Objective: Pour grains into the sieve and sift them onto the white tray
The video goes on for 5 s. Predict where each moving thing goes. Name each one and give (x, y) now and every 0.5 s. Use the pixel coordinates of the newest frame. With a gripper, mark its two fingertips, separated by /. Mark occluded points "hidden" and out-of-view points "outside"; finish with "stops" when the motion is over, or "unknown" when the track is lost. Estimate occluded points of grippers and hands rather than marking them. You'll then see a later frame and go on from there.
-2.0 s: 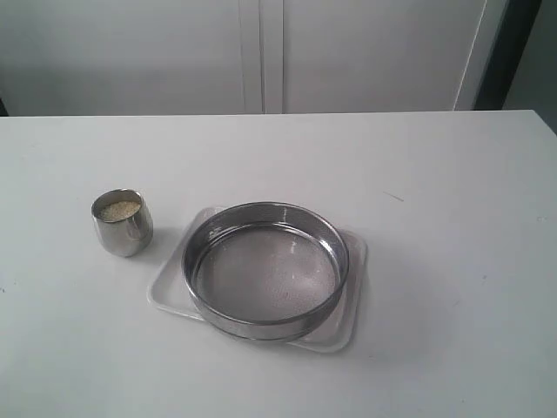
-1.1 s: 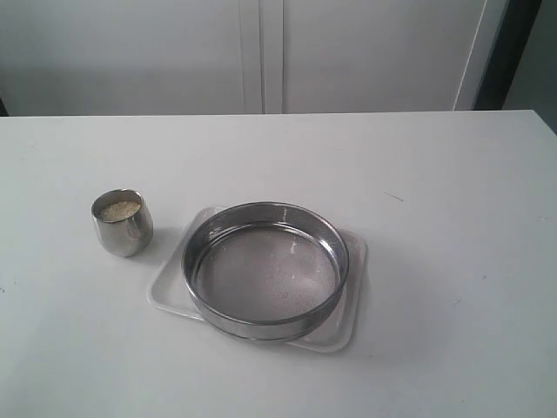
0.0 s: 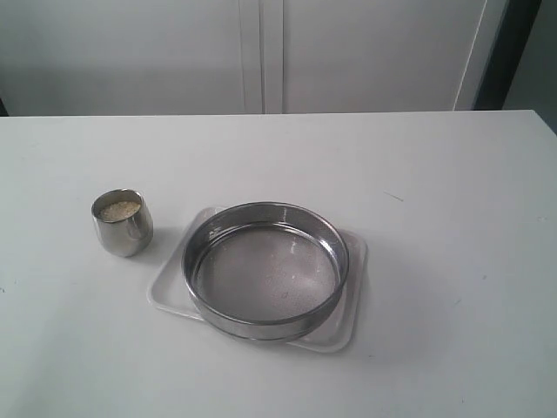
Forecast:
robot's left gripper: outside outside outside outside outside outside (37, 235)/(40, 236) (80, 252)/(82, 253) (70, 247)/(94, 259) (58, 238)/(112, 265) (68, 217)/(119, 239)

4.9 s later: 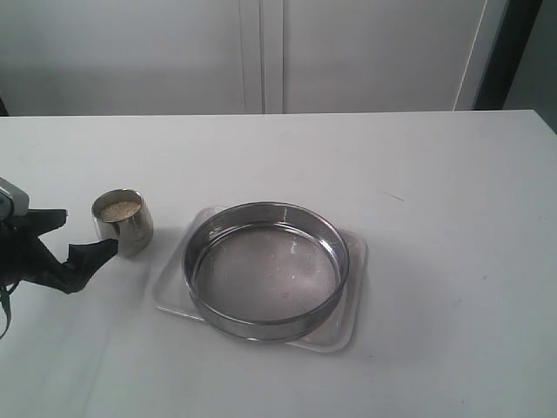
small steel cup: (123, 223) (123, 223) (123, 220) (123, 218) (123, 216) (122, 215) (121, 205) (121, 189) (118, 167) (107, 137) (160, 165)
yellow and white grains: (120, 212) (120, 212) (120, 210) (120, 208) (120, 206) (119, 205) (119, 195) (117, 180) (114, 158) (103, 126) (158, 155)
robot's left gripper: (65, 217)/(117, 240) (83, 215)/(129, 239) (117, 211)/(158, 238) (121, 202)/(162, 228) (127, 205)/(160, 225) (127, 205)/(160, 225) (125, 201)/(159, 221) (128, 184)/(160, 207) (132, 166)/(162, 186) (126, 140)/(156, 163) (165, 166)/(202, 196)

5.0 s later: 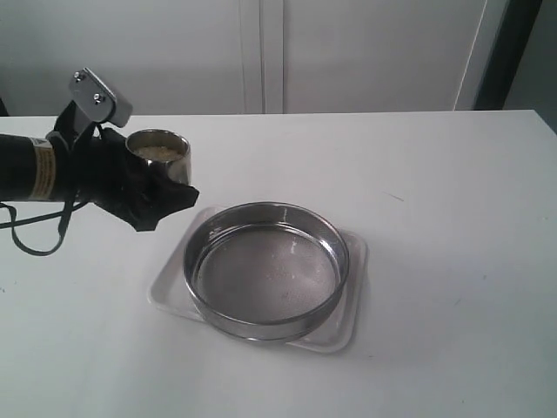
small steel cup: (160, 165) (184, 170) (193, 174) (203, 178) (215, 189) (217, 195) (220, 200) stops
yellow and white grains: (158, 155) (182, 162) (198, 172) (213, 182) (227, 202) (229, 210) (233, 216) (259, 254) (268, 271) (264, 274) (261, 276)
robot's left gripper: (165, 166)/(202, 196) (177, 163)/(221, 200) (186, 157)/(227, 199) (198, 166)/(232, 217) (213, 171)/(236, 228) (216, 173)/(231, 233) (227, 172)/(233, 234) (225, 169)/(226, 232) (226, 169)/(223, 231) (232, 169)/(217, 230) (239, 173)/(216, 230)

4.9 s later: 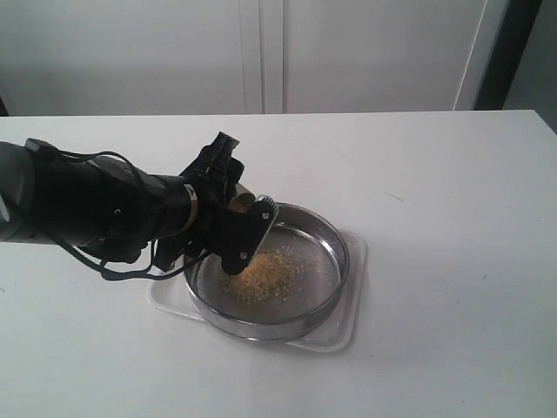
small steel cup: (221, 201) (221, 201) (220, 201) (219, 198) (224, 186) (230, 172) (231, 167) (231, 166) (229, 171) (219, 191) (207, 213)
yellow and white grains: (262, 276) (259, 277) (253, 279) (251, 279) stops
robot's left gripper: (237, 172)/(217, 231) (242, 174)/(213, 228) (248, 179)/(207, 224) (250, 184)/(198, 213) (258, 170)/(203, 196) (276, 158)/(218, 183) (271, 145)/(214, 177) (263, 135)/(209, 176) (267, 146)/(219, 191) (251, 152)/(210, 202) (211, 184)/(198, 249)

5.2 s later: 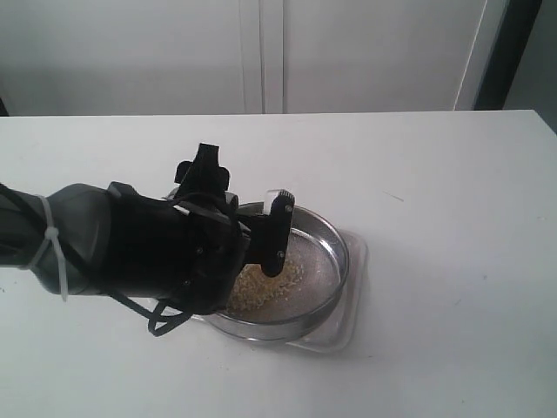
small steel cup: (205, 218) (223, 202) (222, 167) (221, 132) (162, 106) (117, 153) (98, 191) (85, 221) (73, 246) (65, 258) (70, 265)
robot's left gripper: (204, 183)/(204, 249) (215, 172)/(239, 236) (225, 164)/(271, 209) (211, 133)/(262, 154) (157, 114)/(206, 121) (109, 163)/(156, 166) (108, 188)/(153, 197) (74, 224)/(125, 232) (62, 241)/(116, 249) (52, 255)/(106, 256) (57, 256)/(118, 264)

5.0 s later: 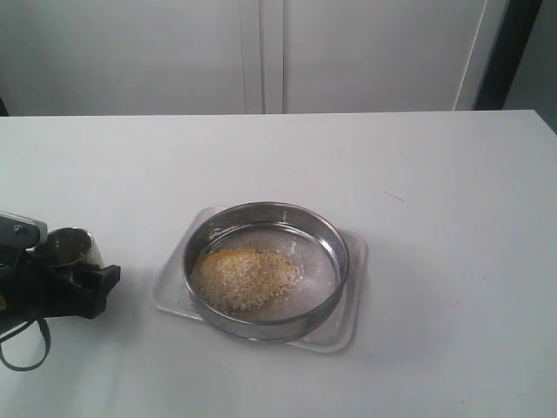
robot's left gripper: (57, 256)/(118, 264) (56, 250)/(122, 259) (47, 207)/(116, 216) (34, 162)/(100, 172) (70, 158)/(73, 159) (27, 167)/(31, 167) outside/(3, 187) outside outside outside outside

